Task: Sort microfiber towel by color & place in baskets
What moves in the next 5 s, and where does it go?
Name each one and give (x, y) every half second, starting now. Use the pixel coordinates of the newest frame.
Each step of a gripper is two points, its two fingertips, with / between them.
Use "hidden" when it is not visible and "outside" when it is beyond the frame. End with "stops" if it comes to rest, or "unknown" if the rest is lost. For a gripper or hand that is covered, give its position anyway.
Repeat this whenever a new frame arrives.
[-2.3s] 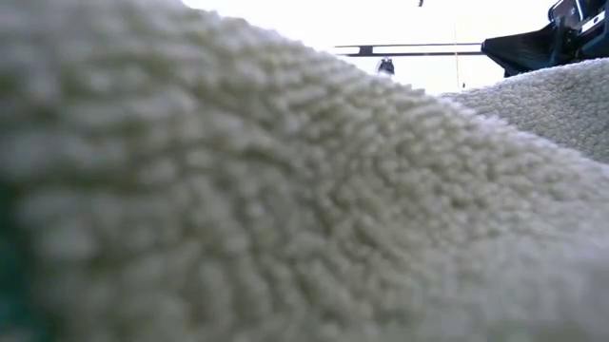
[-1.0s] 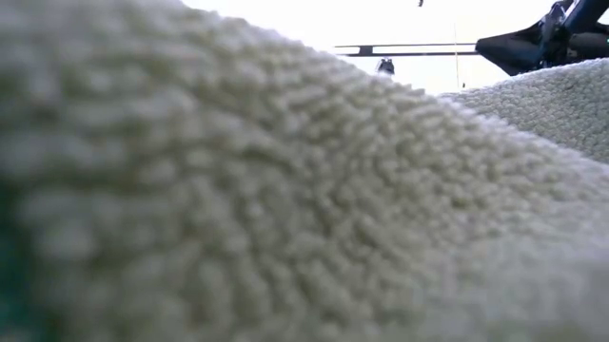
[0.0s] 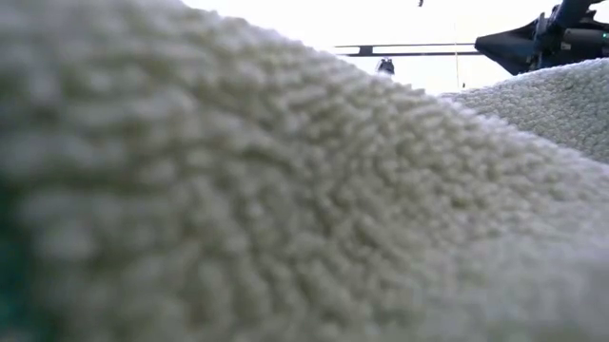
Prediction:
black robot gripper: (477, 41)/(476, 48) (480, 17)/(479, 24) outside outside (458, 22)/(462, 25) (465, 50)/(470, 52) (464, 90)/(469, 91) (463, 131)/(472, 131) (454, 155)/(479, 155) (436, 143)/(466, 144) (436, 157)/(466, 158)

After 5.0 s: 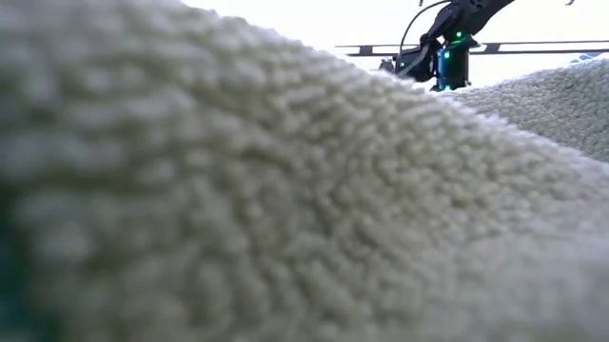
light blue microfiber towel: hidden hidden hidden hidden hidden hidden hidden hidden (371, 66) (355, 59) (358, 101)
black robot gripper: (436, 157)/(466, 158) (434, 163)/(464, 164) (433, 168)/(462, 170) (434, 173)/(458, 175) (437, 175)/(451, 176) (438, 172)/(444, 173) (428, 146)/(433, 147) (402, 96)/(407, 98) (366, 29)/(371, 32) (349, 21)/(354, 24) (358, 66)/(363, 67)

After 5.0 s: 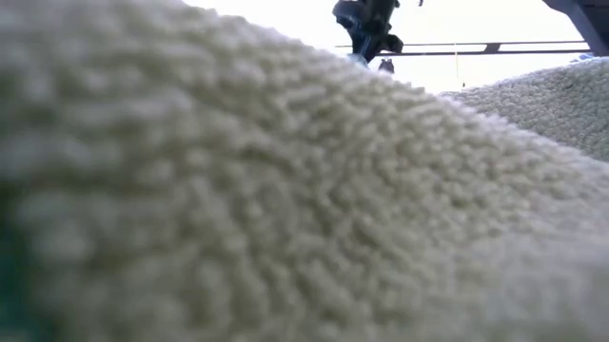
black robot gripper: (358, 66)/(363, 67) (357, 79)/(362, 81) (357, 93)/(362, 95) (356, 107)/(362, 108) (347, 112)/(371, 115) (361, 117)/(385, 120) (375, 122)/(400, 125) (405, 133)/(431, 135) (446, 147)/(473, 149) (469, 159)/(496, 161) (464, 170)/(491, 172)

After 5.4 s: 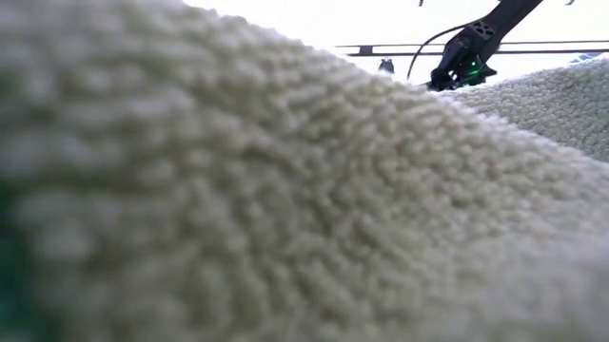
black robot gripper: (461, 179)/(486, 181) (460, 185)/(477, 186) (459, 190)/(468, 192) (454, 167)/(459, 168) (445, 123)/(451, 124) (395, 50)/(399, 53) (366, 51)/(371, 54) (359, 95)/(365, 97) (359, 103)/(380, 107) (383, 109)/(406, 112) (411, 98)/(425, 95)

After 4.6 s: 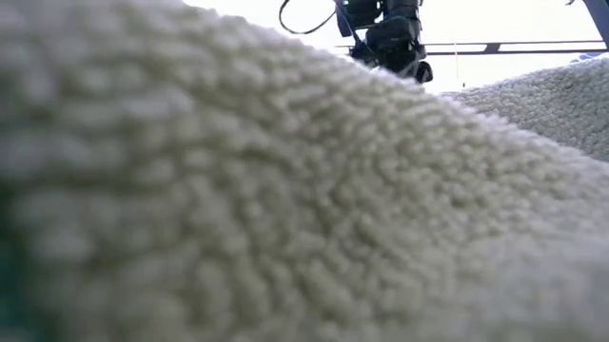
black robot gripper: (388, 110)/(411, 113) (404, 101)/(421, 100) (372, 120)/(403, 124) (361, 147)/(397, 153) (361, 169)/(398, 176) (367, 188)/(403, 195) (373, 206)/(408, 214) (383, 209)/(396, 213) (365, 170)/(373, 173) (342, 110)/(349, 112) (319, 51)/(325, 54)

